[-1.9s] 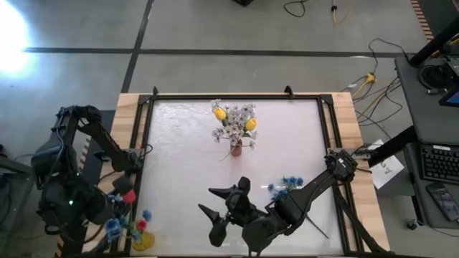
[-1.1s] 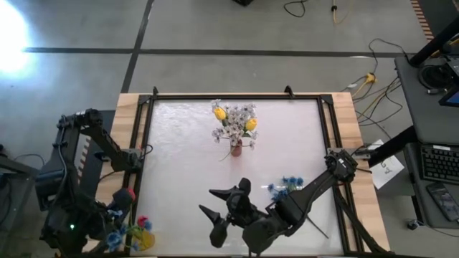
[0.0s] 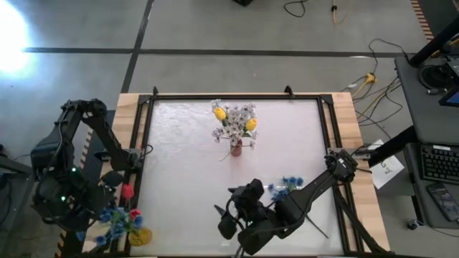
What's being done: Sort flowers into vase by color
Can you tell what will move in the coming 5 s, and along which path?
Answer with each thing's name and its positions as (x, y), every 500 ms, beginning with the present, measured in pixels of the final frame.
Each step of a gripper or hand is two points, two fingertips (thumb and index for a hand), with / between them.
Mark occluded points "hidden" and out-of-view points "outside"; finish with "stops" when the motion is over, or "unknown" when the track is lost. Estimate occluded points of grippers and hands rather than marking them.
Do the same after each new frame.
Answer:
blue flower bunch: (293, 198) (293, 198) (293, 198) (292, 199) (257, 191) (214, 180) (177, 178) (170, 174) (169, 162) (174, 159) (180, 160)
robot's left gripper: (117, 210)/(106, 221) (111, 203)/(100, 215) (117, 195)/(105, 207) (135, 184)/(127, 197) (154, 175)/(148, 188) (167, 182)/(162, 197) (178, 183)/(175, 200) (185, 177)/(184, 187) (183, 176)/(183, 176) (184, 166)/(184, 166) (191, 173)/(191, 173)
robot's right gripper: (214, 204)/(227, 190) (255, 206)/(268, 195) (283, 204)/(295, 194) (293, 205)/(299, 199) (272, 204)/(272, 203) (216, 192)/(216, 192) (181, 187)/(181, 187) (175, 184)/(175, 184) (179, 190)/(183, 175) (183, 196)/(187, 180) (182, 180)/(184, 175)

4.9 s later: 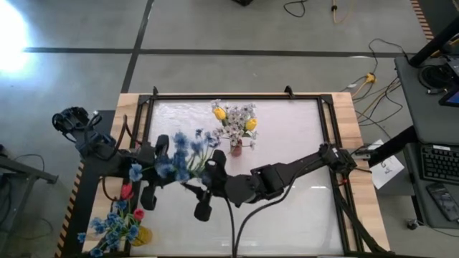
blue flower bunch: (113, 228) (113, 228) (113, 228) (113, 228) (113, 228) (112, 229) (112, 231) (114, 230) (121, 223) (128, 216) (127, 214)
blue flower bunch: (179, 159) (182, 162) (184, 165) (182, 170) (180, 174) (141, 206) (122, 217) (128, 222) (136, 214) (139, 201) (138, 197)
yellow vase: (141, 236) (141, 236) (141, 236) (141, 236) (141, 236) (141, 236) (141, 236) (140, 235) (148, 224) (157, 216) (155, 213)
large red tulip: (129, 205) (129, 205) (129, 205) (129, 205) (129, 205) (129, 205) (129, 205) (128, 204) (134, 193) (146, 184) (142, 180)
small red tulip: (138, 221) (138, 221) (138, 221) (138, 221) (138, 221) (138, 221) (138, 222) (138, 220) (146, 210) (156, 197) (153, 191)
human hand: outside outside outside outside (44, 159)/(52, 158) (26, 81)/(37, 83) (11, 49)/(22, 51) outside outside outside outside
robot's left gripper: (191, 173)/(191, 173) (188, 177)/(188, 181) (201, 176)/(200, 190) (206, 182)/(204, 191) (193, 190)/(193, 190) (141, 232)/(141, 232) (121, 231)/(121, 231) (129, 232)/(129, 232) (141, 223)/(141, 223) (148, 216)/(148, 216) (146, 212)/(143, 216)
robot's right gripper: (182, 182)/(185, 174) (191, 181)/(191, 181) (203, 186)/(203, 186) (206, 190)/(206, 190) (207, 203)/(211, 191) (210, 195)/(219, 180) (210, 191)/(219, 180) (210, 189)/(220, 178) (210, 189)/(220, 178) (210, 190)/(220, 179) (210, 197)/(221, 182)

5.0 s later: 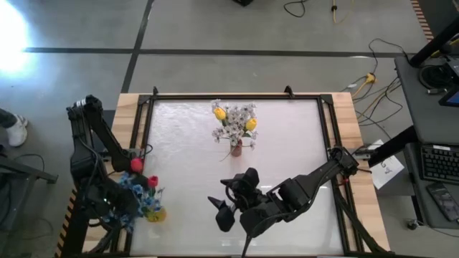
blue flower bunch: (127, 214) (141, 231) stops
blue flower bunch: (138, 197) (131, 199) (129, 198) stops
small red tulip: (153, 191) (147, 183) stops
robot's left gripper: (146, 212)/(143, 216) (138, 200)/(128, 213) (135, 180)/(125, 193) (144, 157)/(143, 159) (163, 152)/(163, 152) (189, 130)/(189, 130) (187, 116)/(187, 116) (184, 115)/(184, 115) (183, 124)/(183, 124) (179, 131)/(179, 131) (180, 136)/(180, 136)
robot's right gripper: (210, 197)/(221, 182) (209, 200)/(220, 183) (202, 195)/(212, 177) (174, 176)/(177, 166) (197, 183)/(197, 183) (237, 175)/(237, 175) (273, 161)/(273, 161) (282, 135)/(282, 135) (271, 160)/(271, 160) (276, 135)/(276, 134) (286, 134)/(286, 134)

